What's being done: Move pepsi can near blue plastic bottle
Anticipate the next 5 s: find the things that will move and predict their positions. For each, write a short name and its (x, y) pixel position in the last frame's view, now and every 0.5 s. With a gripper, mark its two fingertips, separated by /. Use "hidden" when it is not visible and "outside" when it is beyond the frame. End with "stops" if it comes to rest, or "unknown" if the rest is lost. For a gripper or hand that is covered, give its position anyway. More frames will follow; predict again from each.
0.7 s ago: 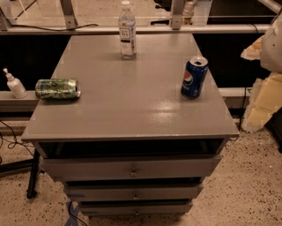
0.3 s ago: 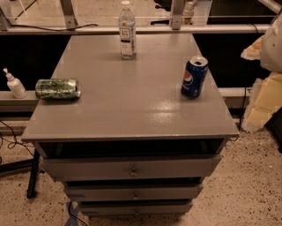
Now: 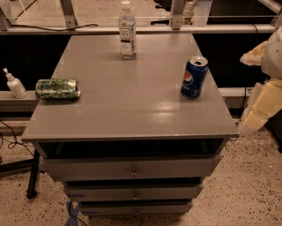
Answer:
blue pepsi can: (194, 77) (194, 77) (194, 77) (194, 77) (194, 77) (194, 77) (194, 77) (194, 77) (194, 77) (195, 71) (197, 58)
robot gripper with yellow fingers: (243, 130)/(242, 60) (231, 128)/(244, 74) (220, 117)/(243, 76) (215, 108)/(240, 73) (209, 100)/(236, 67) (201, 93)/(229, 62) (188, 90)/(215, 59) (179, 88)/(204, 61) (178, 83)/(196, 64) (181, 74)/(193, 62) (184, 60)/(195, 47)

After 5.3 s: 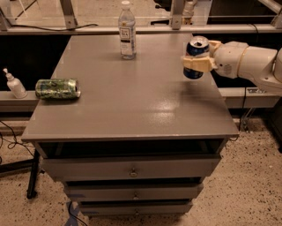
blue pepsi can: (196, 58) (182, 51) (169, 42) (161, 40) (152, 42) (148, 42) stops
robot gripper with yellow fingers: (183, 60)/(194, 47) (170, 54)/(181, 41) (157, 45)/(167, 33) (150, 42)/(160, 31) (143, 43)/(152, 33) (139, 44)/(148, 33) (137, 44)/(147, 34) (136, 46)/(149, 34) (133, 50)/(153, 32) (135, 53)/(159, 31) (150, 49)/(175, 24)

